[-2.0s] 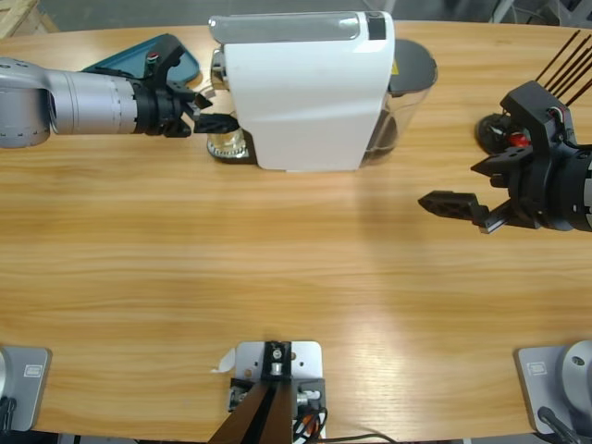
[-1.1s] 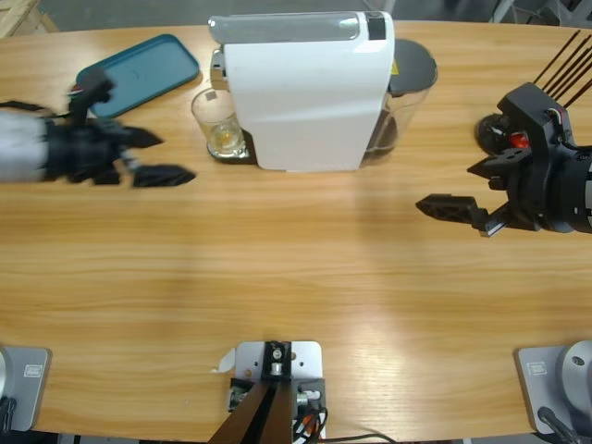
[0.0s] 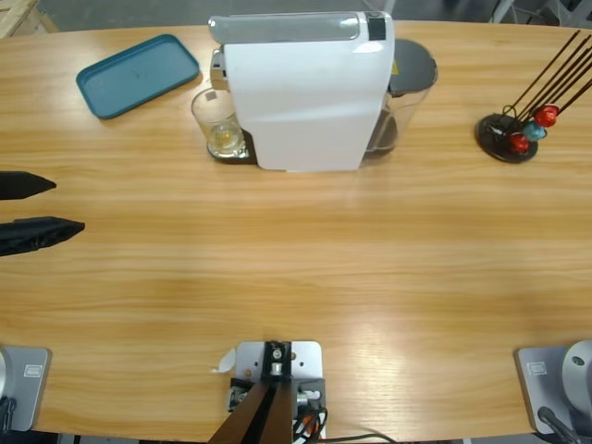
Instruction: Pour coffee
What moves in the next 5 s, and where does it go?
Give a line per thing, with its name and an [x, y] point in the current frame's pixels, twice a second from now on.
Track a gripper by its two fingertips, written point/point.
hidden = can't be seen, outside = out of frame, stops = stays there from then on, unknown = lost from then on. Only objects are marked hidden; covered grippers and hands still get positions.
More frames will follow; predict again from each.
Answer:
robot's left gripper: [25, 184]/[48, 227] [8, 177]/[32, 222] stops
robot's right gripper: outside outside [383, 16]/[383, 16] outside outside outside outside outside outside outside [462, 114]/[511, 73]

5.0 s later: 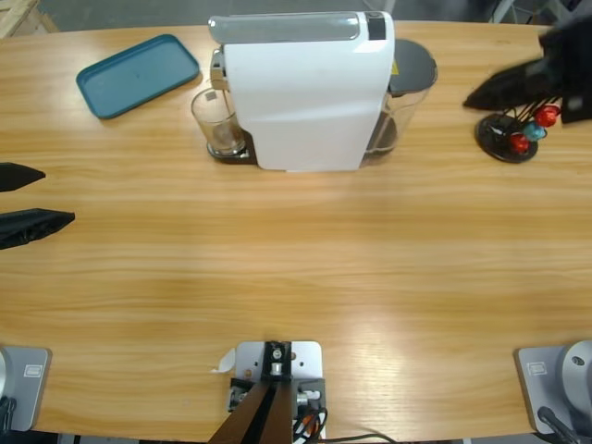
robot's right gripper: [462, 114]/[511, 73] [467, 185]/[510, 143] [475, 203]/[517, 160] [474, 201]/[517, 158] [472, 202]/[515, 160] [467, 204]/[510, 162] [466, 204]/[509, 163] [465, 205]/[509, 163] [464, 205]/[507, 164] [461, 206]/[504, 166] [460, 207]/[503, 167]

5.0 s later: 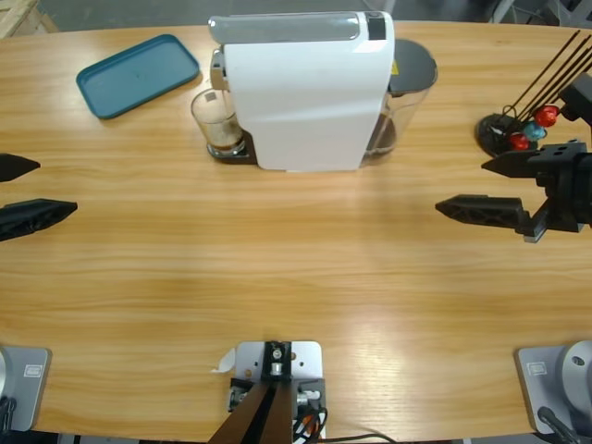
clear glass cup: [219, 122] [219, 122] [219, 122] [218, 121] [218, 120] [217, 118] [216, 115] [173, 93] [101, 35] [102, 40] [110, 61]
robot's left gripper: [6, 165]/[38, 209] [16, 108]/[53, 146] [131, 120]/[165, 162] [180, 91]/[216, 128] [188, 101]/[223, 135] [197, 98]/[224, 125] [211, 110]/[215, 114] [168, 90]/[174, 94] [84, 26]/[91, 27] [88, 35]/[102, 37] [100, 66]/[113, 67]

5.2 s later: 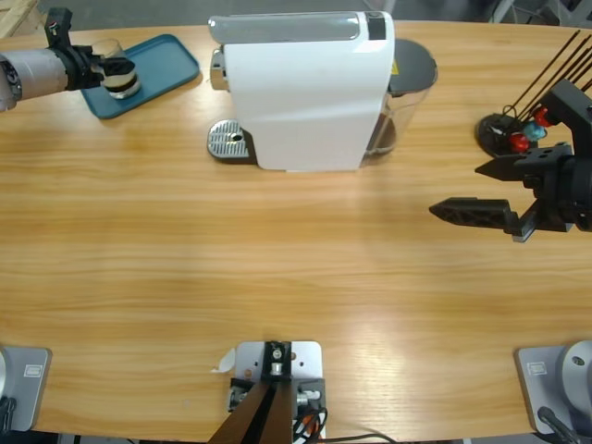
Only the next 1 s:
robot's left gripper: [93, 64]/[122, 66] [90, 66]/[129, 69] [11, 46]/[60, 50]

